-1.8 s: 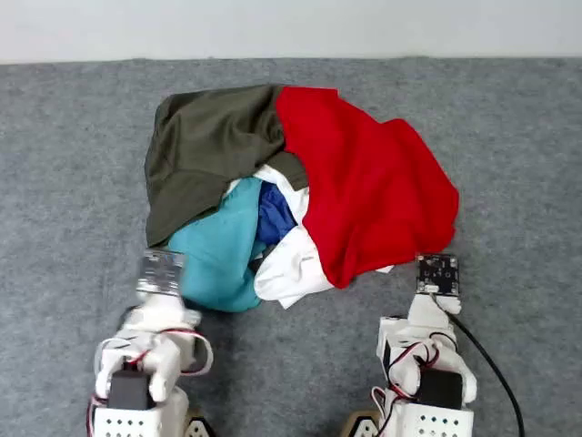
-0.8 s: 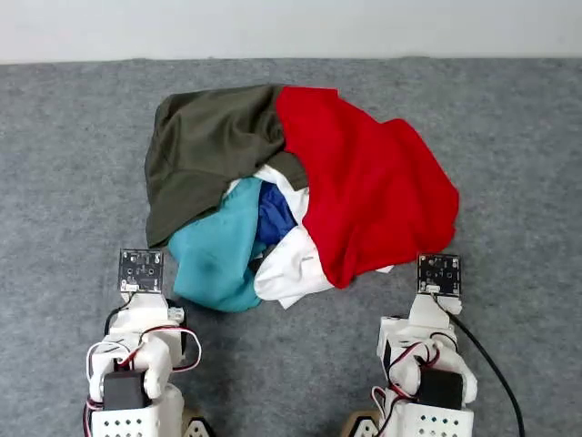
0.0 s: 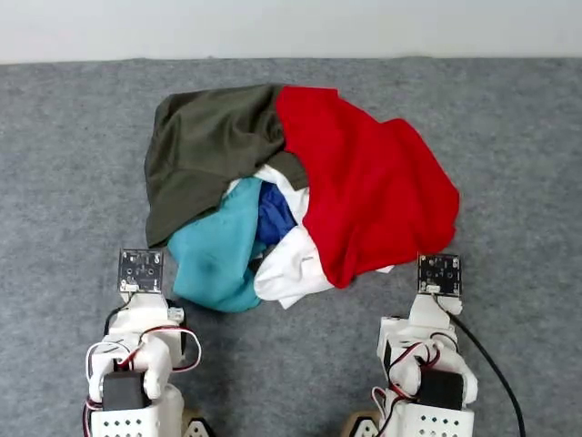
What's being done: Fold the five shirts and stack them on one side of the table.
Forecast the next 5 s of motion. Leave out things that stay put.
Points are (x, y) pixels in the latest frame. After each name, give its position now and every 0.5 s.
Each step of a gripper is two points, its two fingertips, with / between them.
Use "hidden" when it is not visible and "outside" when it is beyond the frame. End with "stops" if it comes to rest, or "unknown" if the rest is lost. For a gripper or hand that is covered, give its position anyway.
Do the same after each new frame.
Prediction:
olive green shirt: (223, 153) (223, 153) (223, 153) (223, 153) (223, 153) (223, 153) (225, 149) (228, 144) (227, 141) stops
white shirt: (305, 239) (305, 239) (305, 239) (305, 239) (305, 239) (305, 239) (301, 235) (297, 231) (288, 231) (280, 232) (280, 232)
teal shirt: (219, 246) (219, 246) (219, 246) (219, 246) (219, 246) (219, 246) (208, 237) (193, 225) (117, 222) (40, 230) (28, 250)
royal blue shirt: (259, 211) (259, 211) (259, 211) (259, 211) (259, 211) (259, 211) (244, 203) (224, 192) (154, 193) (81, 208) (65, 230)
left gripper: (153, 308)/(142, 308) (168, 307)/(156, 305) (185, 290)/(162, 293) (194, 259)/(166, 255) (223, 243)/(192, 229) (252, 227)/(217, 204) (226, 195)/(200, 178) (185, 160)/(172, 152) outside outside outside

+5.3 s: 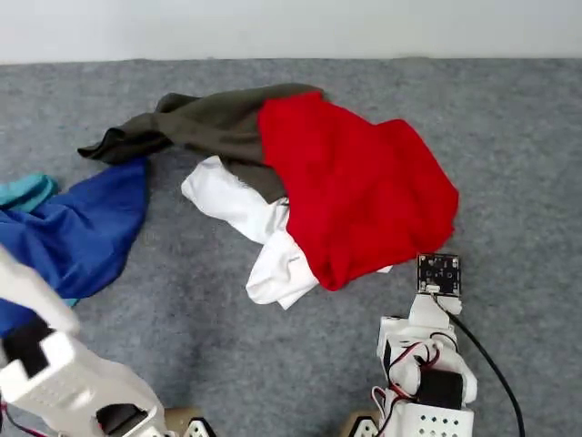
red shirt: (357, 187) (357, 187) (357, 187) (357, 186) (335, 164) (203, 156) (98, 182) (56, 220) (56, 223) (56, 225) (56, 228)
white shirt: (280, 232) (280, 232) (280, 232) (280, 232) (272, 193) (145, 166) (47, 186) (20, 223) (18, 238) (15, 253) (13, 269)
left gripper: outside (222, 179)/(183, 156) (315, 231)/(281, 203) (296, 237)/(285, 228) (252, 159)/(243, 155) (103, 61)/(93, 59) (15, 91)/(5, 93) (11, 200)/(0, 205) (73, 198)/(56, 197) (136, 197)/(112, 188) (198, 195)/(167, 180)

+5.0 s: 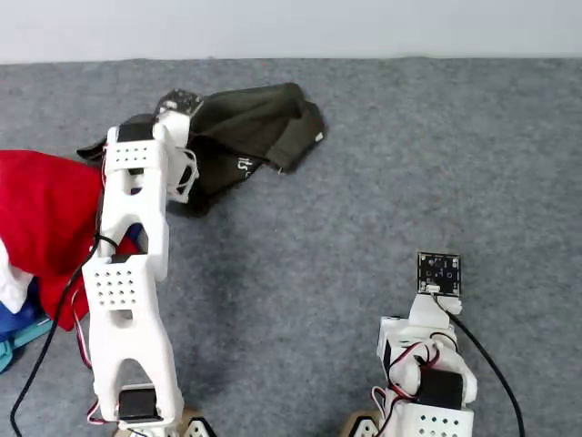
olive green shirt: (223, 139) (223, 137) (223, 134) (224, 132) (247, 162) (286, 206) (293, 213) stops
left gripper: (198, 195)/(167, 180) (198, 176)/(175, 165) (198, 157)/(182, 150) (197, 138)/(189, 135) (310, 162)/(302, 156) (358, 248)/(348, 239) (341, 187)/(307, 166) (225, 197)/(175, 182) (178, 229)/(129, 221) (140, 258)/(93, 254) (135, 272)/(96, 268)
right gripper: (418, 317)/(429, 318) (418, 317)/(429, 318) (418, 317)/(429, 318) (418, 317)/(429, 318) (418, 317)/(429, 318) (418, 317)/(429, 318) (418, 317)/(429, 318) (418, 317)/(429, 318) (406, 318)/(418, 316) (387, 318)/(400, 311) (337, 316)/(355, 296)

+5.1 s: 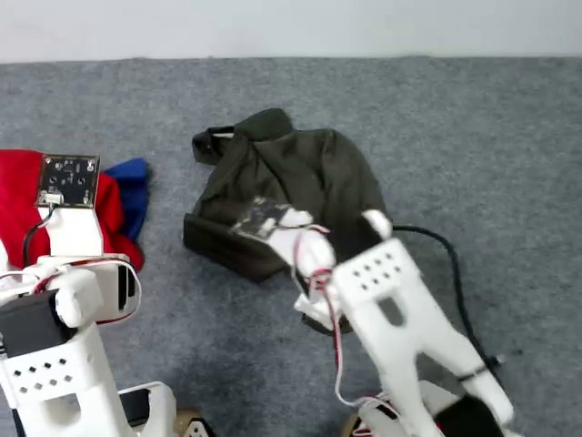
left gripper: (134, 275)/(96, 271) (118, 277)/(82, 280) (118, 277)/(81, 281) (117, 277)/(80, 281) (126, 277)/(90, 278) (150, 276)/(115, 270) (150, 276)/(115, 270) (144, 277)/(109, 272) (138, 278)/(104, 273) stops
right gripper: (327, 315)/(346, 293) (323, 330)/(343, 302) (343, 313)/(358, 294) (364, 297)/(374, 285) (396, 296)/(402, 290) (444, 318)/(451, 312) (443, 322)/(450, 316) (433, 322)/(441, 316) (423, 322)/(432, 315) (423, 327)/(431, 320) (424, 331)/(431, 325)

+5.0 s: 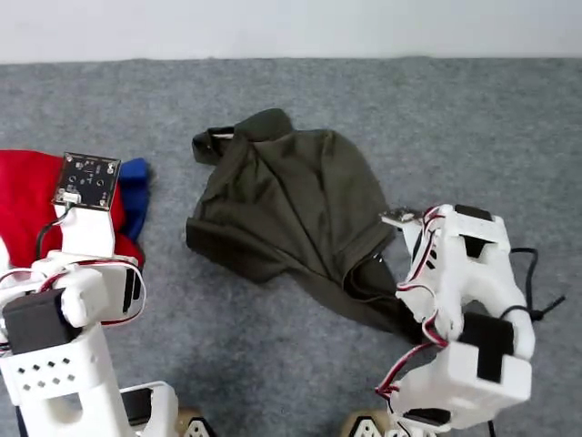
olive green shirt: (303, 218) (310, 220) (316, 222) (316, 223) (316, 224) (317, 224) (317, 210) (310, 189) (293, 178) (305, 166) (296, 150)
left gripper: (138, 278)/(104, 273) (167, 276)/(134, 266) (196, 275)/(164, 259) (207, 260)/(177, 248) (210, 251)/(193, 244) (211, 248)/(202, 243) (206, 223)/(198, 219) (182, 179)/(172, 176) (136, 138)/(125, 135) (98, 84)/(82, 80) (98, 75)/(80, 71)
right gripper: (424, 331)/(431, 325) (442, 323)/(449, 317) (459, 315)/(467, 310) (459, 320)/(467, 314) (459, 321)/(467, 316) (459, 321)/(467, 316) (477, 292)/(485, 287) (500, 242)/(508, 239) (507, 202)/(517, 199) (557, 95)/(568, 94) (553, 86)/(566, 86)

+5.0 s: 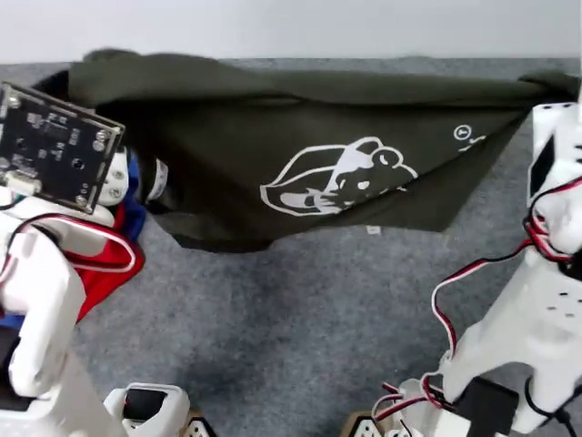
olive green shirt: (296, 150) (288, 178) (284, 199) (265, 197) (254, 203) (253, 198) (263, 207) (276, 221) (288, 234) (292, 224) (291, 223)
left gripper: (98, 75)/(80, 71) (90, 97)/(71, 92) (121, 105)/(107, 100) (124, 107)/(111, 102) (114, 103)/(100, 99) (72, 111)/(53, 110) (83, 115)/(66, 115) (110, 117)/(96, 117) (136, 120)/(126, 119) (155, 111)/(145, 110) (162, 111)/(152, 110)
right gripper: (553, 86)/(566, 86) (540, 117)/(553, 116) (516, 143)/(527, 141) (481, 163)/(492, 160) (449, 152)/(461, 152) (483, 151)/(497, 152) (484, 155)/(498, 156) (473, 159)/(486, 161) (462, 163)/(473, 165) (444, 134)/(455, 135) (436, 131)/(447, 133)

